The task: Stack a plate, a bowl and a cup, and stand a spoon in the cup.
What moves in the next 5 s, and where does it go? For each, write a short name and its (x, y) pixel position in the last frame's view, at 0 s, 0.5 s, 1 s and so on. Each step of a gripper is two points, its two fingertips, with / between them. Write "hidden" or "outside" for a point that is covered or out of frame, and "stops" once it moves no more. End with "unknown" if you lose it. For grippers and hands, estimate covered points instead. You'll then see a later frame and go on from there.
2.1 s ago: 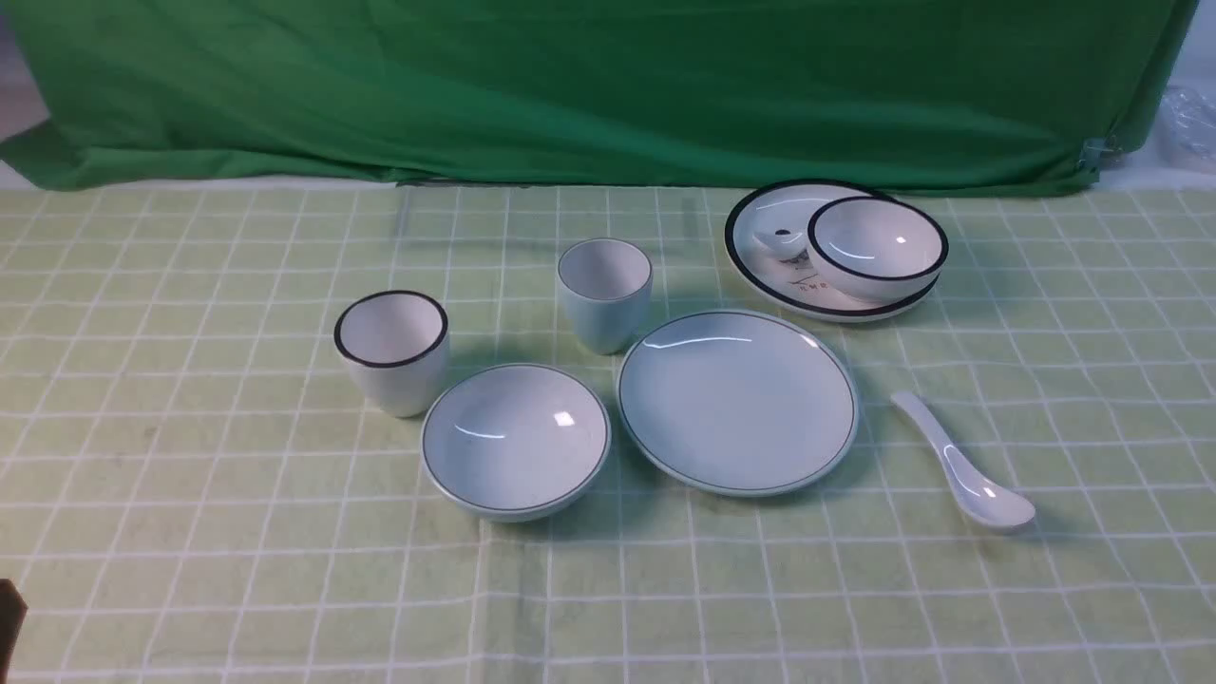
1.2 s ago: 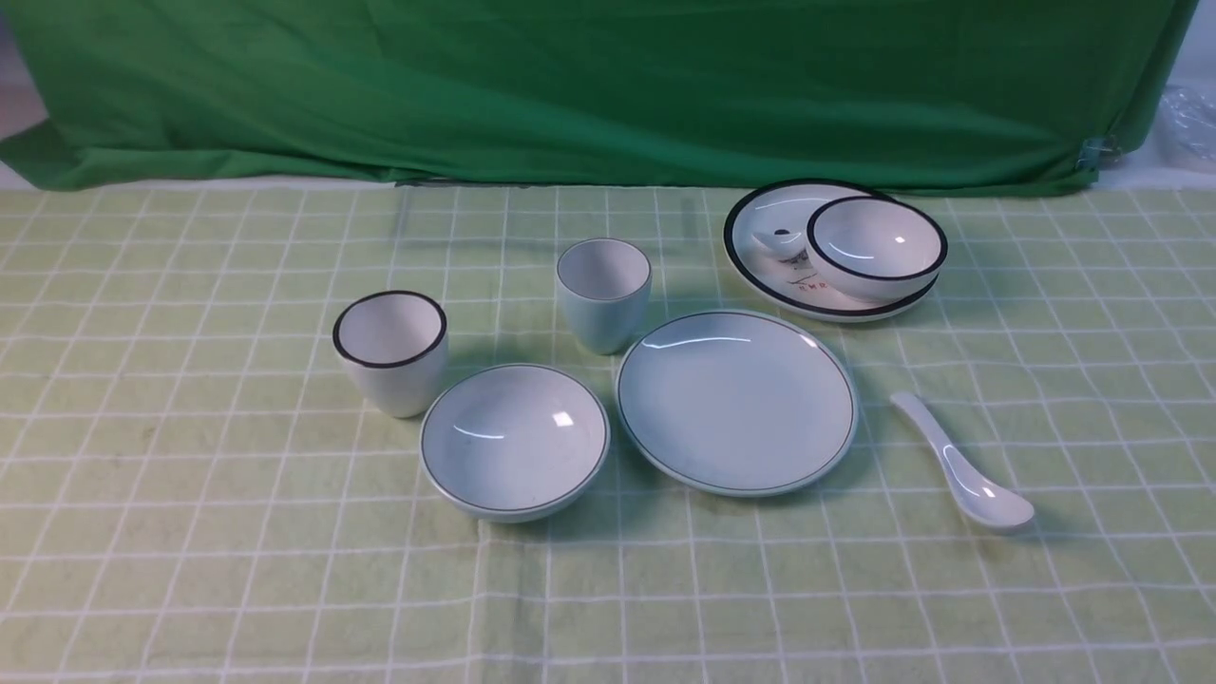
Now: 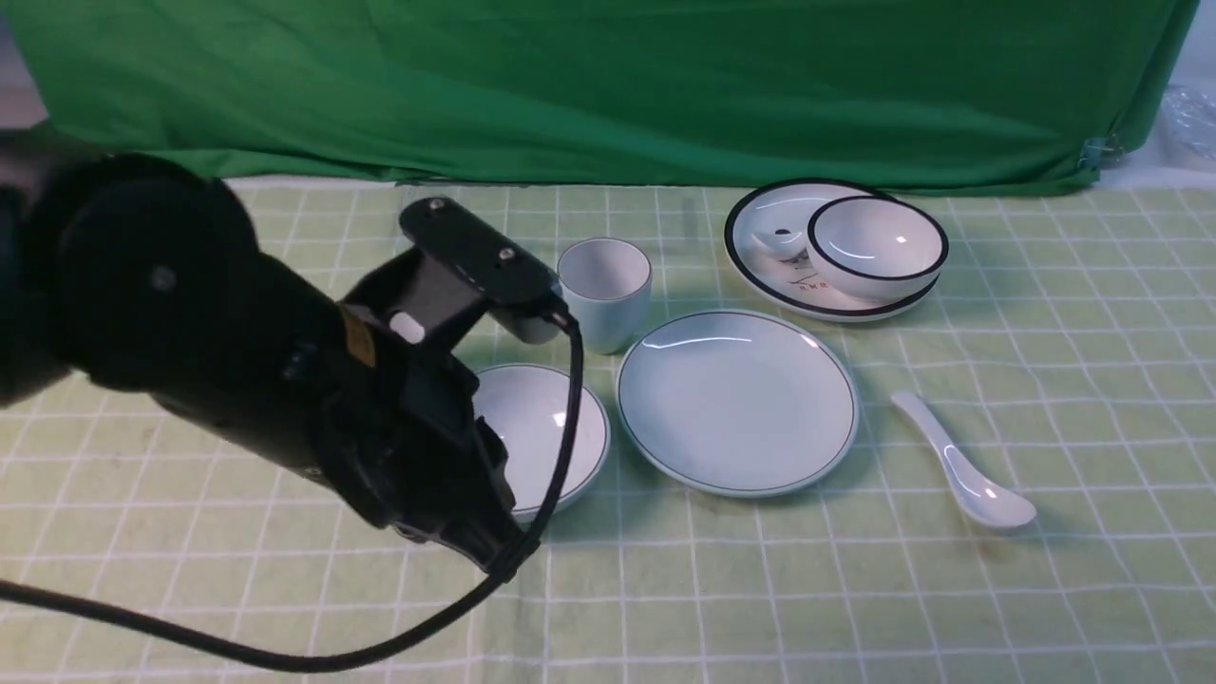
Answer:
pale blue bowl: (517, 443) (517, 443) (542, 409) (606, 325) (747, 372) (763, 382) stops
pale blue cup: (604, 295) (604, 295) (604, 295) hidden hidden hidden (604, 295) (604, 295) hidden hidden (751, 353)
robot's left gripper: (496, 502)/(499, 504) (490, 493)/(522, 538) (519, 506)/(526, 517) (663, 391)/(666, 396) (772, 436)/(774, 440) (769, 419)/(786, 461) (624, 247)/(629, 252) (600, 266)/(631, 318) (606, 317)/(608, 322) (766, 351)/(768, 356) (771, 394)/(773, 400)
robot's right gripper: outside outside (1182, 601)/(1204, 593) (1183, 598)/(1205, 588) (1180, 608)/(1204, 598) (1145, 590)/(1207, 566) (1112, 552)/(1158, 538) stops

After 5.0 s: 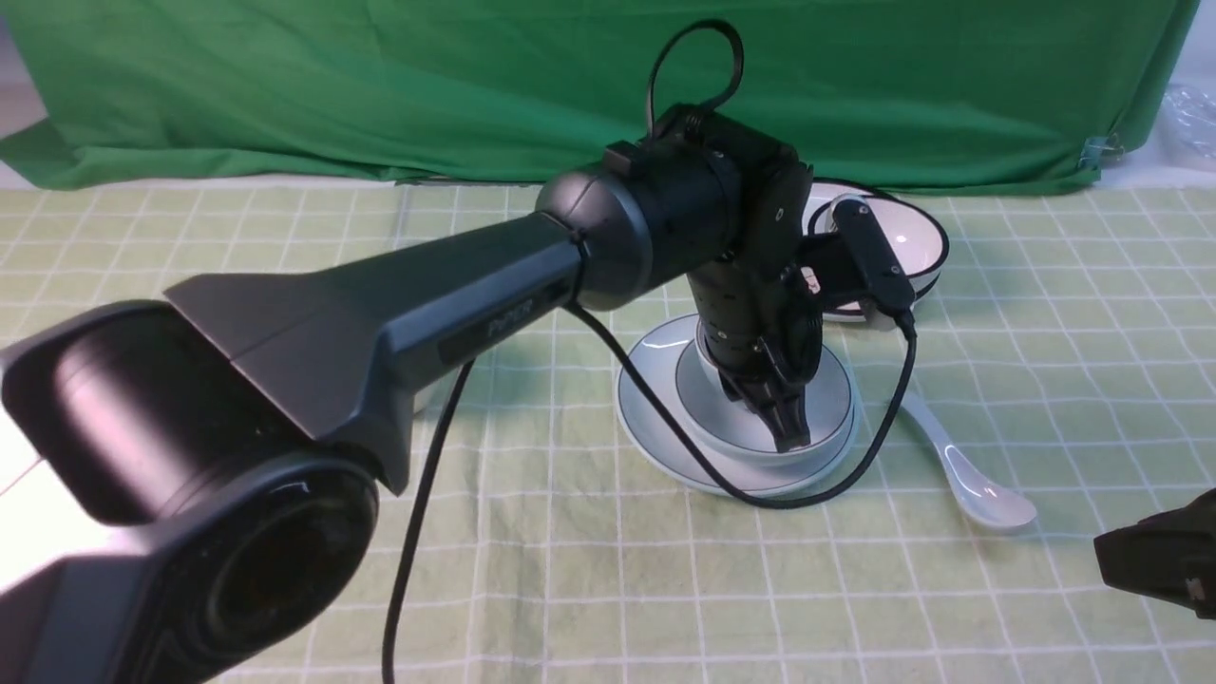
pale blue ceramic spoon: (965, 466) (965, 466) (965, 466) (965, 466) (946, 434) (851, 278) (756, 281) (752, 308) stops
robot's left gripper: (771, 394)/(773, 400) (764, 364)/(781, 408) (756, 245)/(784, 275) (549, 300)/(550, 300) (398, 276)/(398, 277) (385, 282)/(386, 283) (385, 285)/(385, 285) (354, 280)/(354, 280) (213, 540)/(213, 540) outside outside
robot's right gripper: (1112, 554)/(1156, 540) (1106, 542)/(1155, 528) (987, 439)/(1045, 433) (891, 430)/(939, 418) (907, 418)/(925, 411) (848, 197)/(874, 193) (737, 230)/(759, 224) (727, 243)/(785, 229) (948, 439)/(963, 431) (1019, 519)/(1035, 509) outside

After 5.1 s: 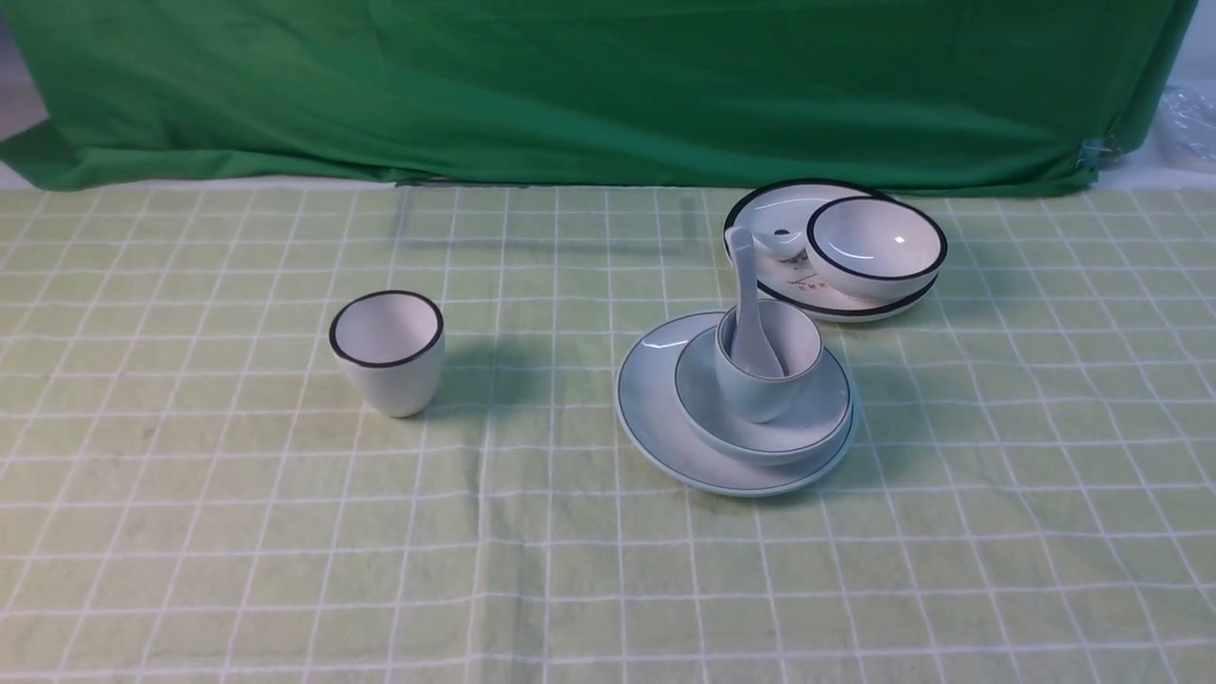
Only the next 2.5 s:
robot's left gripper: outside outside outside (34, 604)/(35, 604) stops

